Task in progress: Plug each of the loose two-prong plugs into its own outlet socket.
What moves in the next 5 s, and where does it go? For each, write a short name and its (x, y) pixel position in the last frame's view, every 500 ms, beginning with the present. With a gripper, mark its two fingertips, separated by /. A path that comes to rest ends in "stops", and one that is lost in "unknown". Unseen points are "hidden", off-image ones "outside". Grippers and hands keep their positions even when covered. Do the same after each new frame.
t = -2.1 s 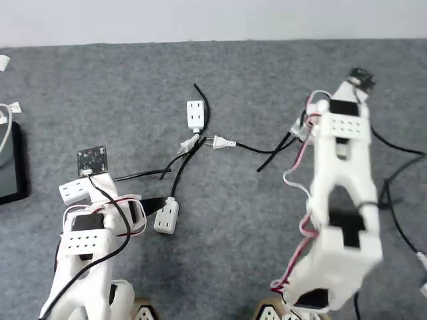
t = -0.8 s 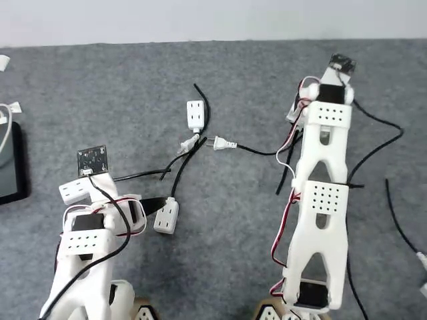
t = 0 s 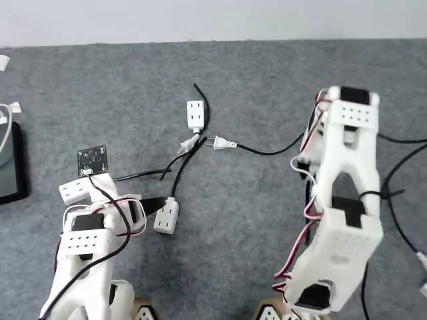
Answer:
white two-prong plug with black cord: (308, 196) (315, 225) (322, 242) (322, 245) (322, 245) (322, 245) (322, 245) (317, 248) (312, 252) stops
right gripper: (313, 177)/(303, 175) (317, 214)/(306, 215) (342, 218)/(329, 216) (342, 246)/(325, 246) (342, 258)/(324, 259) (345, 263)/(326, 267) (347, 268)/(328, 275) (362, 253)/(344, 259) (377, 238)/(360, 243) (347, 252)/(328, 257) (322, 225)/(306, 232)

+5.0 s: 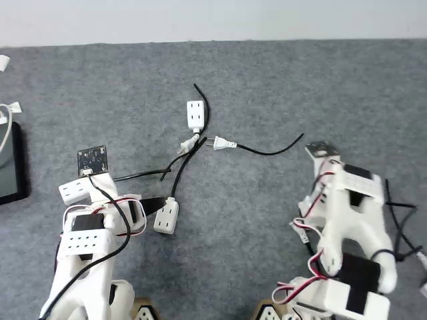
white two-prong plug with black cord: (312, 252) (304, 251) (300, 248) (298, 243) (296, 229) (293, 215) (292, 209) (292, 210) (292, 210) (291, 207) (290, 203)
right gripper: (322, 225)/(306, 232) (313, 220)/(297, 226) (299, 229)/(283, 237) (295, 223)/(280, 232) (289, 215)/(276, 226) (281, 207)/(272, 222) (276, 200)/(269, 216) (275, 198)/(260, 207) (292, 211)/(274, 210) (293, 204)/(275, 202) (289, 192)/(270, 191)

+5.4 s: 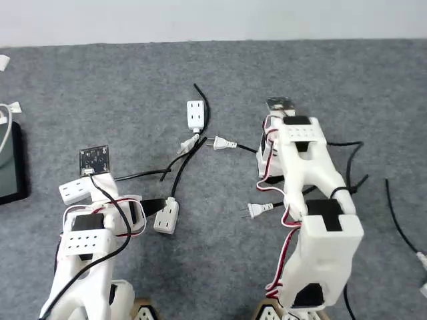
white two-prong plug with black cord: (289, 199) (289, 199) (289, 199) (289, 199) (281, 193) (273, 186) (267, 182) (269, 185) (276, 182) (280, 181) (280, 181)
right gripper: (286, 181)/(267, 182) (290, 195)/(270, 190) (287, 205)/(268, 199) (288, 209)/(274, 201) (285, 202)/(273, 199) (283, 196)/(272, 197) (281, 192)/(271, 197) (281, 197)/(271, 202) (292, 199)/(282, 204) (297, 196)/(283, 203) (297, 196)/(281, 204)

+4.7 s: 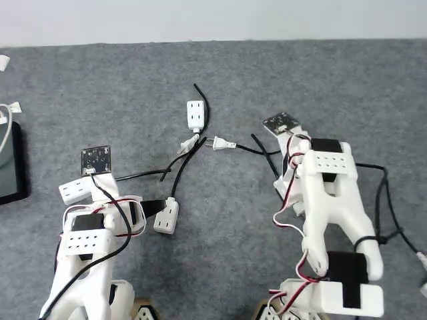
white two-prong plug with black cord: (280, 181) (280, 181) (278, 181) (277, 180) (276, 176) (275, 173) (276, 173) (277, 173) (282, 173) stops
white outlet socket with black cord: (175, 192) (175, 192) (175, 192) (175, 192) (175, 192) (175, 192) (175, 192) (175, 192) (175, 192) (196, 187) (206, 182)
left gripper: (115, 216)/(167, 203) (115, 216)/(167, 203) (115, 216)/(167, 203) (117, 217)/(169, 205) (130, 219)/(177, 216) (143, 222)/(186, 227) (149, 217)/(189, 222) (153, 215)/(190, 222) (156, 214)/(181, 218) (183, 209)/(204, 211) (195, 203)/(215, 205)
right gripper: (297, 193)/(280, 201) (298, 198)/(282, 206) (297, 199)/(284, 206) (295, 200)/(285, 206) (290, 200)/(280, 204) (285, 199)/(275, 202) (285, 199)/(275, 202) (286, 199)/(275, 202) (289, 199)/(279, 202) stops

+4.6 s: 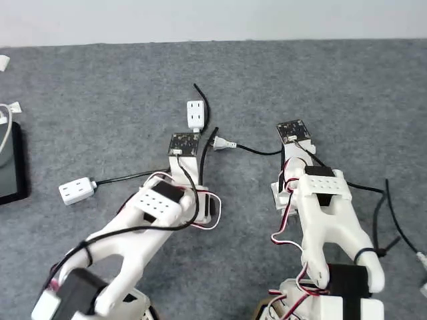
white two-prong plug with black cord: (283, 173) (283, 173) (283, 173) (273, 168) (223, 151) (187, 173) hidden (215, 172) (214, 170) (214, 174) (213, 177)
left gripper: (189, 208)/(210, 210) (196, 202)/(217, 203) (189, 210)/(249, 215) (156, 214)/(207, 219) (141, 217)/(163, 226) (147, 220)/(162, 234) (145, 239)/(159, 254) (147, 227)/(164, 238) (144, 217)/(165, 224) stops
right gripper: (290, 199)/(280, 202) (290, 199)/(280, 202) (290, 199)/(280, 202) (282, 195)/(271, 199) (240, 184)/(229, 190) (211, 204)/(202, 213) (209, 204)/(199, 212) (210, 187)/(199, 193) (210, 185)/(199, 189) (211, 189)/(200, 195) (212, 194)/(201, 200)

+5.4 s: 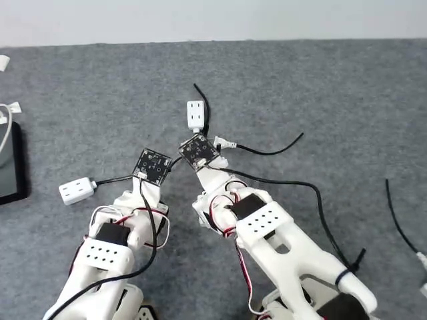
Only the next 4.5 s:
white two-prong plug with black cord: (213, 180) (217, 181) (218, 176) hidden hidden hidden hidden (418, 250) stops
white outlet socket with black cord: (206, 183) (204, 183) (204, 183) hidden hidden hidden hidden (412, 257) stops
left gripper: (143, 217)/(163, 225) (127, 210)/(149, 213) (126, 209)/(148, 213) (126, 209)/(148, 213) (126, 209)/(148, 212) (126, 204)/(152, 206) (125, 196)/(160, 197) (142, 163)/(181, 162) (170, 138)/(204, 139) (181, 131)/(216, 132)
right gripper: (212, 198)/(202, 204) (211, 203)/(201, 207) (212, 205)/(202, 209) (303, 204)/(292, 202) (375, 203)/(364, 197) outside (378, 230)/(360, 216) (327, 223)/(307, 220) (325, 223)/(306, 222) (324, 224)/(305, 224)

